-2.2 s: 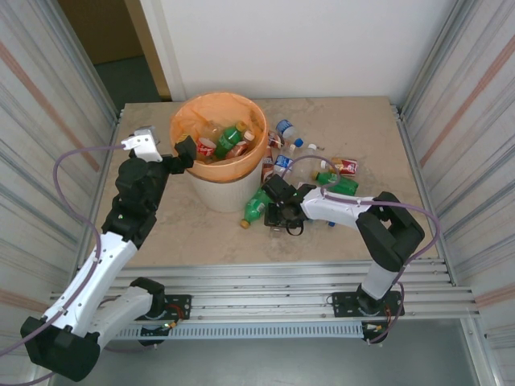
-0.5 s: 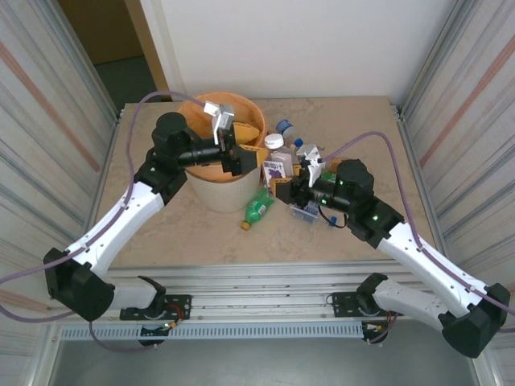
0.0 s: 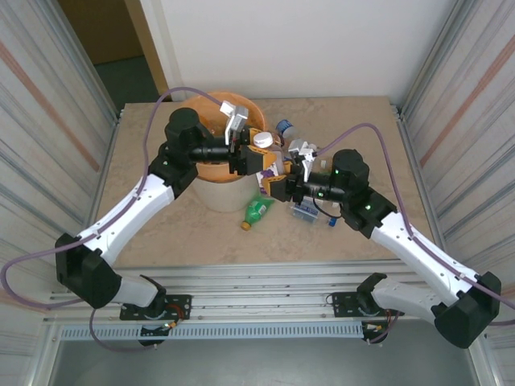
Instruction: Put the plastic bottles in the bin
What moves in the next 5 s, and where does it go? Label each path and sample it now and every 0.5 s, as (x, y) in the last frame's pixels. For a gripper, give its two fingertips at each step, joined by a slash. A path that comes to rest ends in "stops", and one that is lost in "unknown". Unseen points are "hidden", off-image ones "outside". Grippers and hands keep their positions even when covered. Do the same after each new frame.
clear bottle with purple grape label: (268, 163) (266, 163) (250, 141) (223, 122) (205, 131) (201, 144) stops
green bottle with yellow cap: (257, 208) (257, 208) (257, 208) (257, 208) (257, 208) (257, 208) (257, 208) (258, 209) (260, 210) (264, 212) (269, 213)
robot's left gripper: (274, 143)/(275, 158) (275, 145)/(274, 155) (255, 123)/(262, 132) (212, 93)/(227, 100) (204, 98)/(218, 105) (207, 105)/(219, 114) (206, 104)/(224, 117) (202, 98)/(227, 113) (195, 114)/(224, 128) (196, 120)/(225, 131) (196, 120)/(225, 131)
robot's right gripper: (263, 179)/(268, 171) (262, 180)/(266, 171) (262, 179)/(280, 159) (272, 171)/(297, 163) (264, 188)/(290, 189) (256, 196)/(282, 200) (252, 199)/(278, 203) (250, 201)/(275, 204) (251, 206)/(276, 209) (254, 210)/(276, 211) (260, 215)/(274, 215)

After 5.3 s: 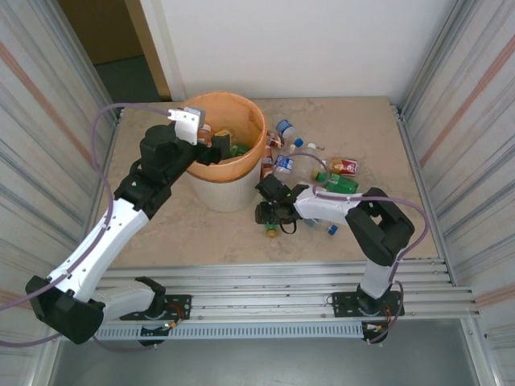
green bottle with yellow cap: (271, 214) (277, 192) (283, 169) (278, 160) (276, 155) (275, 153) (257, 140) (227, 118) (202, 104) (211, 126) (228, 139)
robot's left gripper: (197, 122)/(226, 132) (195, 122)/(224, 131) (230, 126)/(255, 141) (263, 137)/(280, 152) (276, 142)/(286, 152) (278, 143)/(285, 149) (264, 124)/(272, 132) (222, 92)/(235, 100) (196, 90)/(211, 95) (210, 111)/(222, 117) (228, 128)/(240, 135)
robot's right gripper: (262, 216)/(276, 216) (272, 196)/(287, 194) (276, 177)/(291, 171) (268, 173)/(282, 165) (263, 167)/(277, 158) (260, 168)/(282, 153) (272, 169)/(301, 154) (294, 169)/(325, 159) (302, 167)/(334, 164) (309, 166)/(341, 166) (310, 167)/(342, 168)

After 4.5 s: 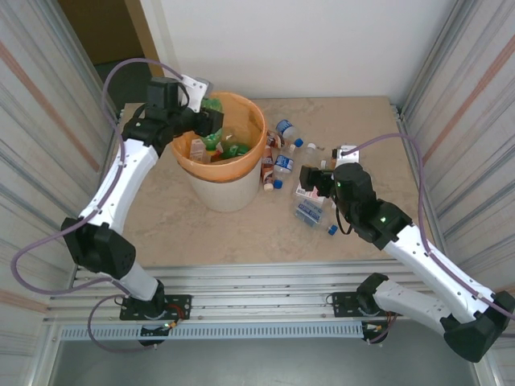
green bottle with yellow cap: (211, 126) (228, 139) (230, 142) (233, 145) stops
large clear water bottle with blue cap: (312, 215) (312, 215) (312, 215) (312, 215) (312, 215) (312, 215) (308, 216) (303, 217) (299, 219) (295, 219) (294, 195)
robot's left gripper: (209, 111)/(222, 116) (228, 128)/(239, 134) (230, 133)/(245, 142) (218, 121)/(238, 133) (188, 128)/(217, 140) (176, 134)/(206, 141) (174, 132)/(205, 137) (173, 133)/(204, 136) (174, 134)/(204, 137) (173, 135)/(203, 137) (179, 135)/(208, 139)
robot's right gripper: (309, 166)/(341, 166) (310, 167)/(342, 168) (313, 167)/(344, 169) (314, 174)/(345, 177) (307, 198)/(336, 199) (304, 213)/(332, 211) (300, 221)/(327, 217) (288, 224)/(312, 217) (290, 229)/(309, 224) (291, 230)/(304, 226) (283, 212)/(296, 207)

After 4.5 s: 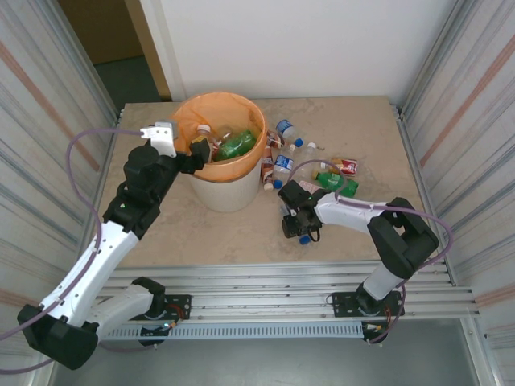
large clear water bottle with blue cap: (295, 220) (294, 194) (293, 169) (292, 165) (292, 163) (292, 160) (292, 156) (291, 153) (288, 149) (267, 129) (227, 107)
robot's left gripper: (173, 135)/(203, 137) (181, 135)/(209, 139) (236, 130)/(258, 143) (273, 136)/(288, 151) (286, 145)/(296, 155) (290, 143)/(298, 150) (291, 141)/(299, 149) (292, 140)/(299, 147) (290, 141)/(297, 150) (264, 107)/(273, 119) (217, 87)/(232, 96)
robot's right gripper: (290, 230)/(303, 226) (283, 209)/(297, 204) (286, 185)/(299, 179) (284, 180)/(298, 174) (283, 177)/(297, 171) (284, 174)/(299, 167) (285, 172)/(299, 165) (283, 168)/(297, 161) (275, 171)/(304, 157) (290, 169)/(320, 157) (315, 163)/(347, 162)

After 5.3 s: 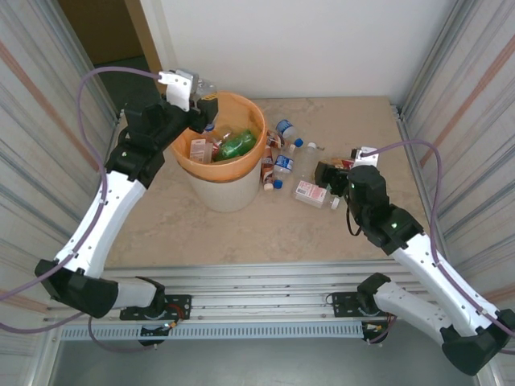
large clear water bottle with blue cap: (204, 103) (201, 125) (203, 134) (205, 143) (203, 143) (200, 139) (197, 136) stops
clear bottle with pink label: (315, 195) (315, 195) (315, 195) (315, 195) (315, 195) (315, 195) (314, 195) (310, 196) (304, 196) (299, 197) (300, 195)
robot's left gripper: (198, 89)/(215, 96) (202, 107)/(218, 114) (201, 110)/(216, 118) (208, 113)/(230, 126) (209, 103)/(236, 119) (195, 130)/(223, 140) (174, 136)/(206, 140) stops
robot's right gripper: (325, 163)/(357, 167) (331, 170)/(362, 177) (328, 174)/(359, 181) (325, 177)/(354, 184) (317, 182)/(346, 187) (310, 184)/(337, 187) (307, 186)/(333, 189) (300, 192)/(324, 195) (290, 203)/(314, 204) (288, 210)/(313, 208) (291, 206)/(316, 203)

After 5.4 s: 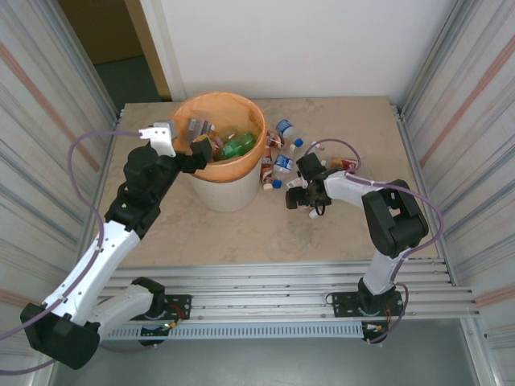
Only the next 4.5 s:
clear bottle with pink label: (301, 194) (299, 191) (304, 179) (309, 164) (308, 156) (307, 153) (298, 143) (282, 129) (246, 115) (223, 118)
robot's left gripper: (175, 135)/(205, 137) (175, 136)/(205, 137) (184, 134)/(213, 137) (233, 128)/(258, 138) (290, 139)/(304, 152) (302, 147)/(307, 152) (302, 146)/(308, 151) (284, 128)/(291, 136) (236, 108)/(247, 115) (203, 108)/(214, 111)
robot's right gripper: (292, 202)/(315, 199) (292, 203)/(309, 200) (297, 191)/(315, 188) (300, 177)/(319, 172) (298, 170)/(318, 164) (299, 166)/(320, 159) (296, 167)/(328, 158) (306, 168)/(339, 160) (323, 167)/(357, 166) (323, 166)/(357, 167)

